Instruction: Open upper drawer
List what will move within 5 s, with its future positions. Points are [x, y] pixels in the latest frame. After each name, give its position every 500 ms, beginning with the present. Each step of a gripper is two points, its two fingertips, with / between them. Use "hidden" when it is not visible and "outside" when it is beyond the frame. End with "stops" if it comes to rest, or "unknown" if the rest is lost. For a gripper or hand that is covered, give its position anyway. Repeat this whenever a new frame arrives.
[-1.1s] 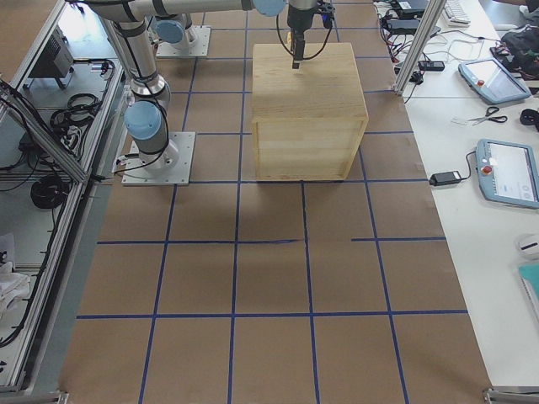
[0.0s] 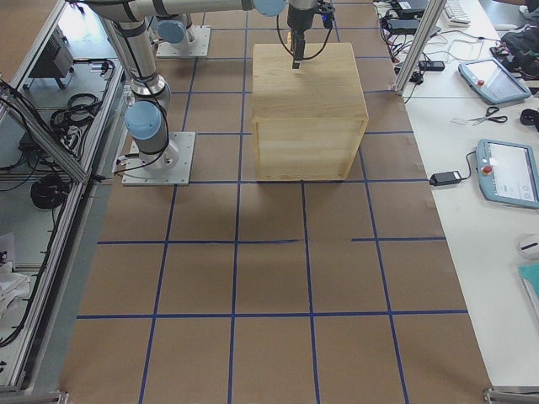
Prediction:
right gripper: outside outside outside outside outside [317, 25]/[308, 25] [316, 39]/[307, 39] [313, 42]/[304, 42] [310, 45]/[302, 45] [307, 47]/[299, 47] [304, 46]/[298, 46]

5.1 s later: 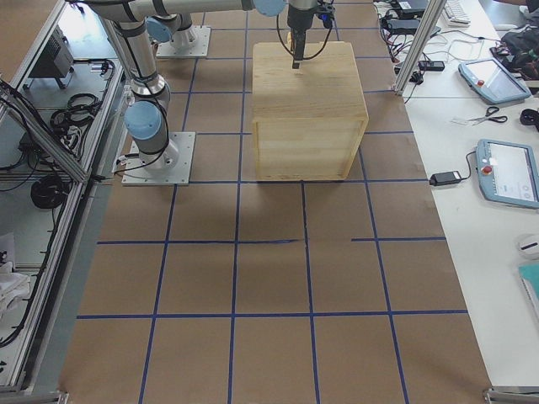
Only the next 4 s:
wooden upper drawer: [303, 72] [303, 66] [302, 60] [301, 54] [301, 48] [301, 45] stops
right gripper: [303, 45]/[297, 45] [303, 40]/[297, 40] [303, 35]/[297, 35] [302, 30]/[296, 30] [302, 25]/[296, 25] [302, 22]/[296, 22] stops

